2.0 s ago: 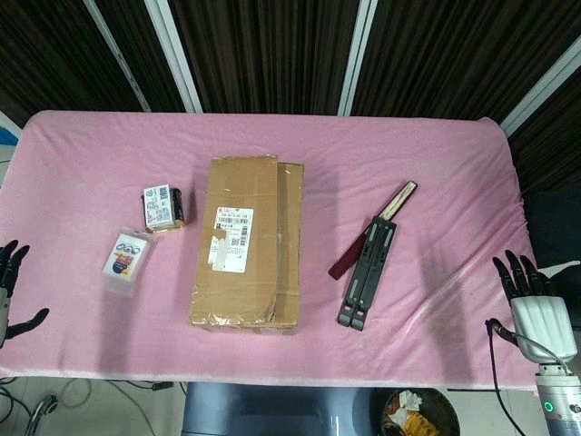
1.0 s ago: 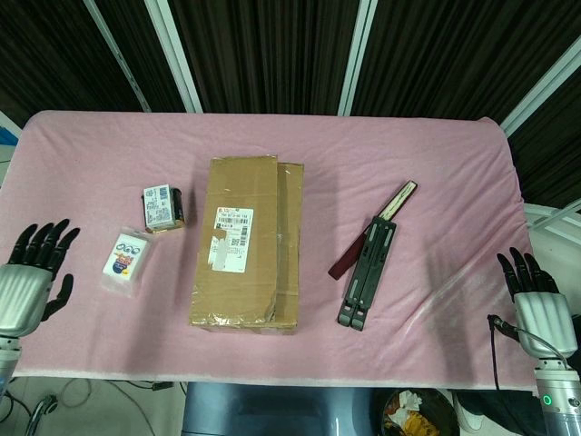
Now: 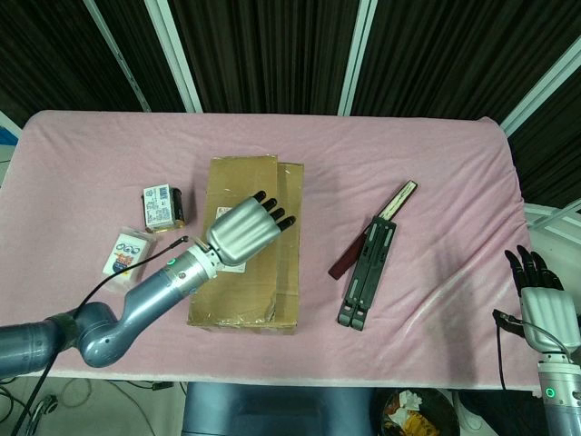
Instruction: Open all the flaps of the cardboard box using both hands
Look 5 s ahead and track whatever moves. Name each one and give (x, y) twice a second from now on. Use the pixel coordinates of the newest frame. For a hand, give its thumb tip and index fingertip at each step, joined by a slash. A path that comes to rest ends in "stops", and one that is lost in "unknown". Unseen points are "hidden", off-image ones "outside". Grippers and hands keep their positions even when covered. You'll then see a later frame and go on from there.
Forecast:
brown cardboard box: (248, 244) (246, 244) (244, 243) (243, 241) (237, 240) (220, 243) (231, 244) stops
left robot hand: (260, 245)/(294, 219) (276, 253)/(308, 230) (268, 248)/(298, 224) (249, 237)/(280, 209) (198, 232)/(228, 198) (113, 243)/(143, 208) (76, 249)/(87, 192) (15, 293)/(0, 233) (11, 299)/(0, 239) stops
right robot hand: (497, 312)/(507, 252) (497, 312)/(507, 252) (497, 312)/(507, 252) (497, 312)/(507, 252) (496, 312)/(506, 252) (495, 312)/(505, 253) (488, 307)/(496, 243) (431, 268)/(411, 214) (314, 258)/(285, 228) (243, 256)/(211, 240) (228, 260)/(197, 249)

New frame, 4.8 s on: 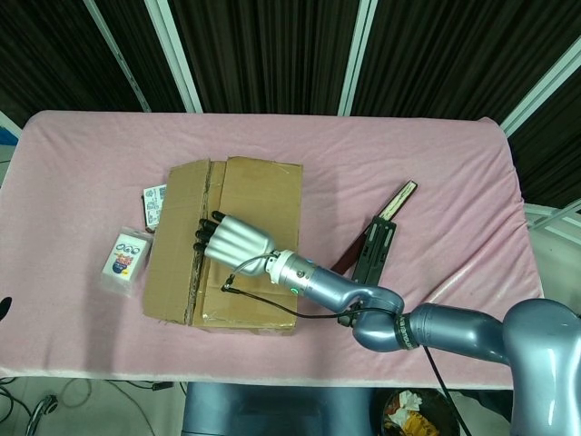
brown cardboard box: (231, 244) (231, 244) (234, 245) (237, 245) (243, 243) (251, 243) (256, 242) (263, 241) (267, 241) (264, 242) (259, 244)
right robot hand: (227, 260)/(195, 246) (229, 261)/(200, 252) (234, 262)/(204, 257) (239, 257)/(206, 247) (251, 246)/(213, 236) (272, 240)/(221, 222) (295, 232)/(230, 210) (315, 221)/(244, 201) (324, 219)/(251, 200) (330, 216)/(253, 198) (345, 209)/(265, 189)

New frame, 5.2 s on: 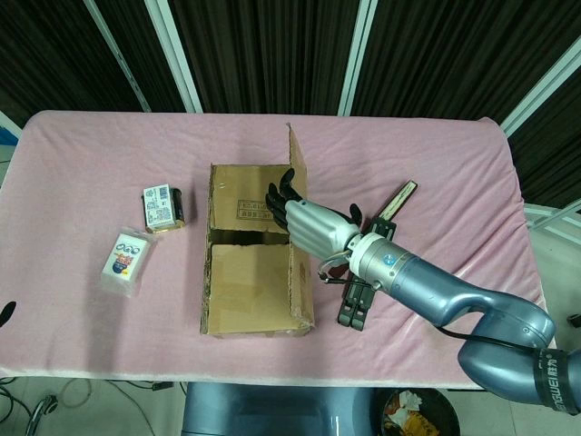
brown cardboard box: (257, 245) (256, 247) (281, 244) (274, 249) stops
left robot hand: (14, 302)/(0, 243) (14, 302)/(0, 243) (15, 304)/(0, 244) (15, 304)/(0, 244) (21, 297)/(0, 235) (68, 270)/(60, 207) (149, 240)/(168, 194) (221, 232)/(246, 206) (236, 241)/(261, 221) (252, 249)/(276, 231) (253, 245)/(281, 225)
right robot hand: (353, 205)/(271, 185) (379, 195)/(295, 171) (417, 197)/(334, 167) (436, 209)/(362, 166) (481, 251)/(457, 186) (503, 282)/(502, 215) (505, 290)/(510, 223) stops

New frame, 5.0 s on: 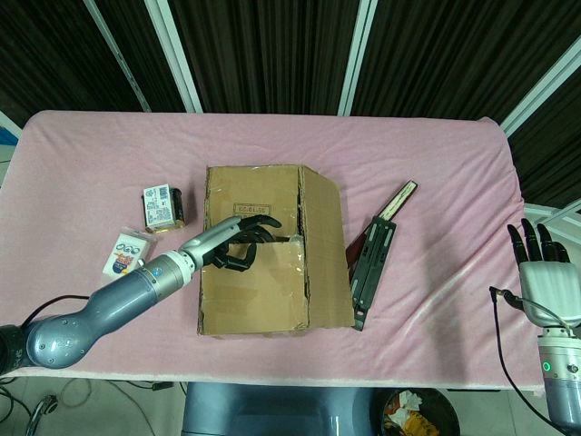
brown cardboard box: (273, 250) (273, 251) (272, 251) (271, 257) (271, 278) (271, 270) (271, 267) stops
left robot hand: (253, 245)/(281, 225) (257, 257)/(291, 241) (251, 283)/(288, 265) (240, 309)/(281, 288) (220, 312)/(257, 284) (155, 252)/(165, 193) (46, 264)/(30, 206) (7, 285)/(0, 227) stops
right robot hand: (504, 292)/(509, 226) (504, 292)/(508, 226) (502, 293)/(506, 227) (501, 293)/(505, 227) (500, 294)/(504, 228) (494, 294)/(498, 228) (458, 278)/(456, 210) (354, 255)/(337, 208) (282, 282)/(261, 250) (270, 292)/(249, 261) (264, 272)/(249, 239)

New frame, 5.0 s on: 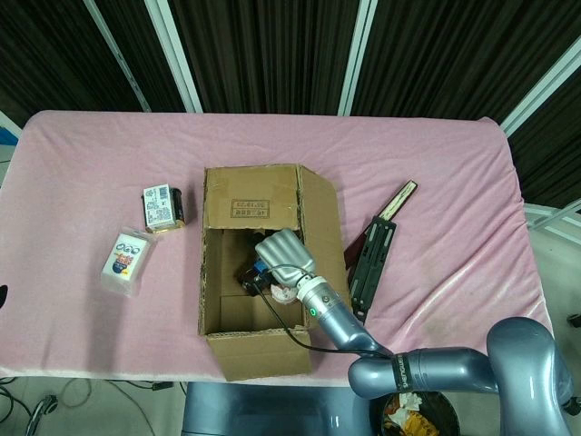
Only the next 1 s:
brown cardboard box: (271, 265) (271, 264) (268, 241)
right robot hand: (264, 272)/(249, 239) (257, 235)/(240, 192) (259, 182)/(241, 125)

